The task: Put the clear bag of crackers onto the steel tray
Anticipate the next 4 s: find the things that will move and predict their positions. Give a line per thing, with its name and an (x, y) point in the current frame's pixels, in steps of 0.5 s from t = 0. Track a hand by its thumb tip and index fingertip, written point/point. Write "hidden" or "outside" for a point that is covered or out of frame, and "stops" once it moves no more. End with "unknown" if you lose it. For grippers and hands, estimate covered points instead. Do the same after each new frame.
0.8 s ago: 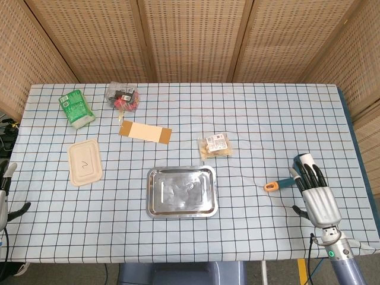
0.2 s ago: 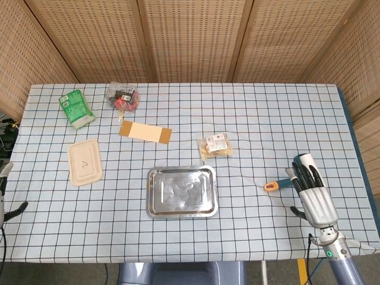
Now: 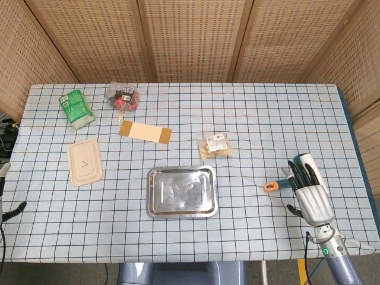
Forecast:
clear bag of crackers: (215, 146) (215, 146) (215, 146) (215, 147) (209, 151) (193, 168) (182, 188) stops
right robot hand: (289, 206)/(283, 168) (252, 180)/(241, 142) (223, 160)/(211, 126) (219, 157)/(211, 133) (213, 159)/(204, 139) (199, 175)/(187, 155) (187, 196)/(172, 170) (210, 191)/(194, 157) (259, 195)/(250, 158)

